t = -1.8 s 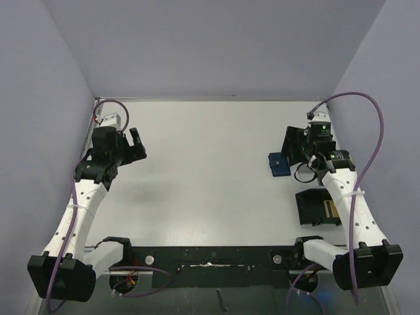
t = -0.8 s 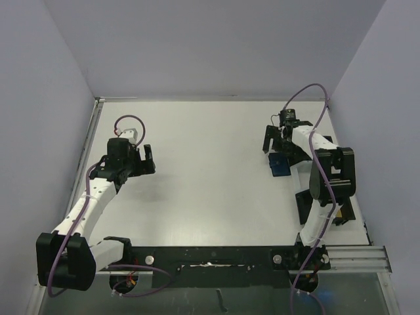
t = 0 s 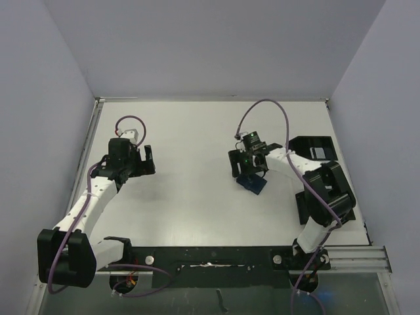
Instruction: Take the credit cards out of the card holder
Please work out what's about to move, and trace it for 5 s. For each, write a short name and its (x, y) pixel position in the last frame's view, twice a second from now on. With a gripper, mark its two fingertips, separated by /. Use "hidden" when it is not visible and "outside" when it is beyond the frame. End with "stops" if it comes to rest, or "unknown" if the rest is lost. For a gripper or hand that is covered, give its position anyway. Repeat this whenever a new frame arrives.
blue card holder: (252, 182) (246, 187) (241, 190) stops
black and white three-compartment tray: (318, 180) (318, 180) (318, 180) (318, 180) (317, 179) (316, 179) (316, 179) (303, 167) (263, 161) (238, 158) (235, 158)
left gripper: (154, 171)/(148, 146) (154, 171)/(148, 146) (154, 171)/(148, 146) (155, 172)/(149, 147) (155, 172)/(148, 146) (154, 172)/(148, 146) (154, 172)/(148, 146) (154, 171)/(147, 146) (152, 171)/(145, 145) (150, 170)/(142, 144) (149, 167)/(139, 141)
right gripper: (235, 177)/(248, 179) (272, 160)/(285, 169) (305, 145)/(317, 161) (304, 146)/(316, 160) (302, 147)/(314, 161) (299, 148)/(313, 161) (299, 147)/(311, 160) (283, 143)/(293, 154) (242, 150)/(251, 157) (218, 156)/(226, 160) (220, 160)/(232, 163)

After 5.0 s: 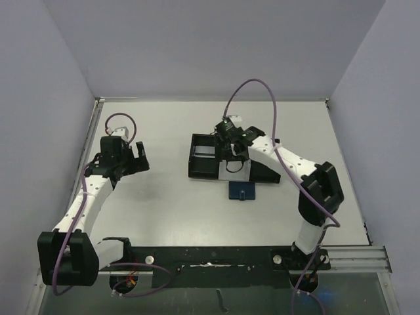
blue card holder: (241, 190) (241, 190) (232, 197) (228, 206) (226, 210) (225, 209) (225, 209) (225, 209) (224, 208) (223, 210) (222, 211)
left gripper: (149, 168)/(140, 142) (149, 162)/(136, 139) (158, 162)/(141, 140) (184, 181)/(169, 158) (208, 199)/(197, 176) (214, 205)/(206, 182) (214, 207)/(201, 184) (209, 204)/(193, 182) (210, 204)/(194, 183) (212, 206)/(200, 184) (215, 207)/(205, 185)
right gripper: (217, 159)/(229, 161) (234, 180)/(244, 184) (226, 192)/(235, 198) (227, 203)/(233, 208) (233, 209)/(238, 213) (234, 204)/(238, 208) (226, 204)/(232, 209) (218, 205)/(226, 210) (218, 203)/(225, 208) (220, 205)/(227, 210) (222, 206)/(228, 212)

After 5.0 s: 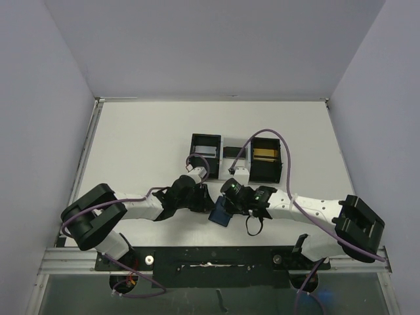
blue card holder: (222, 211) (222, 211) (222, 213) (222, 215) (223, 215) (223, 215) (223, 215) (219, 211) (211, 207) stops
left gripper: (215, 207)/(205, 185) (213, 208)/(204, 186) (213, 210)/(203, 187) (214, 210)/(203, 188) (213, 209)/(201, 187) (211, 206)/(197, 185) (210, 203)/(194, 183) (202, 199)/(182, 183) (195, 198)/(173, 185) (197, 202)/(178, 186) (205, 207)/(187, 188)
right gripper: (223, 206)/(228, 212) (215, 207)/(223, 213) (216, 210)/(223, 216) (226, 212)/(231, 218) (234, 215)/(237, 220) (235, 217)/(238, 222) (235, 219)/(239, 223) (229, 210)/(232, 213) (217, 198)/(220, 203) (216, 201)/(219, 205) (226, 207)/(230, 210)

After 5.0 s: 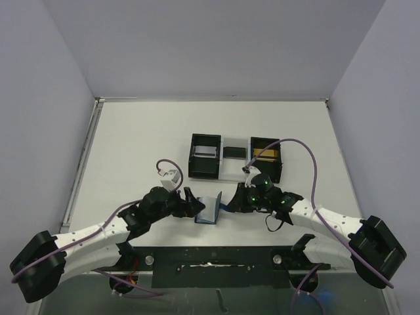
left gripper: (205, 207)/(187, 188) (211, 208)/(195, 187) (215, 209)/(201, 187) (220, 211)/(204, 188) (220, 218)/(204, 194) (219, 215)/(202, 192) (202, 211)/(185, 190) (188, 208)/(171, 189) (192, 210)/(175, 190) (200, 215)/(184, 192) (205, 214)/(190, 191)
right gripper: (226, 207)/(230, 210) (228, 209)/(231, 212) (229, 208)/(233, 212) (225, 193)/(233, 199) (219, 194)/(226, 199) (219, 199)/(226, 203) (210, 203)/(218, 205) (203, 207)/(212, 207) (206, 209)/(213, 210) (208, 207)/(216, 211) (209, 208)/(217, 211)

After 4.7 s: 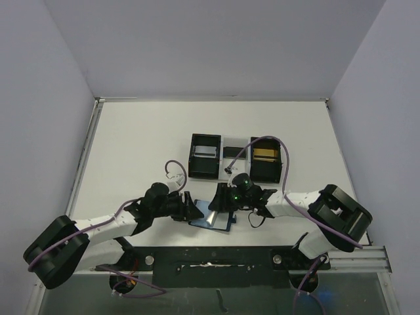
left gripper: (203, 216)/(188, 192) (206, 213)/(192, 190) (207, 215)/(192, 192) (191, 209)/(172, 190) (188, 210)/(169, 191) (198, 210)/(177, 190) (191, 209)/(170, 190) (184, 208)/(164, 190) (184, 207)/(163, 190) (190, 207)/(168, 189) (201, 209)/(180, 188)
right gripper: (209, 207)/(217, 211) (209, 208)/(217, 211) (202, 205)/(215, 207) (199, 210)/(210, 209) (199, 209)/(209, 209) (204, 204)/(214, 208) (200, 207)/(211, 209) (196, 211)/(207, 211) (197, 210)/(207, 211) (202, 206)/(212, 208) (202, 204)/(213, 207)

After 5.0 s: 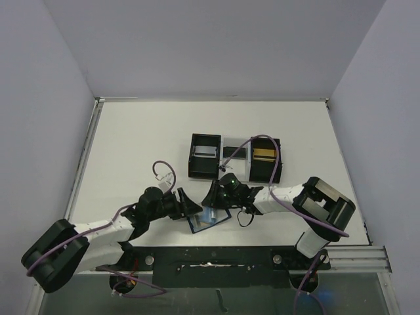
blue card holder: (209, 216) (210, 217) (213, 218) (217, 217) (222, 217) (225, 217) stops
left gripper: (202, 209)/(180, 188) (207, 208)/(187, 187) (209, 210)/(189, 188) (215, 211)/(195, 187) (226, 209)/(207, 184) (233, 210)/(215, 185) (239, 210)/(221, 184) (243, 213)/(227, 186) (239, 214)/(223, 187) (210, 203)/(192, 181) (183, 193)/(162, 178)
right gripper: (202, 203)/(213, 207) (203, 204)/(214, 208) (203, 205)/(214, 208) (206, 203)/(218, 206) (218, 201)/(231, 205) (230, 201)/(240, 206) (236, 203)/(246, 208) (238, 204)/(248, 209) (235, 206)/(246, 211) (226, 206)/(236, 210) (215, 209)/(224, 212)

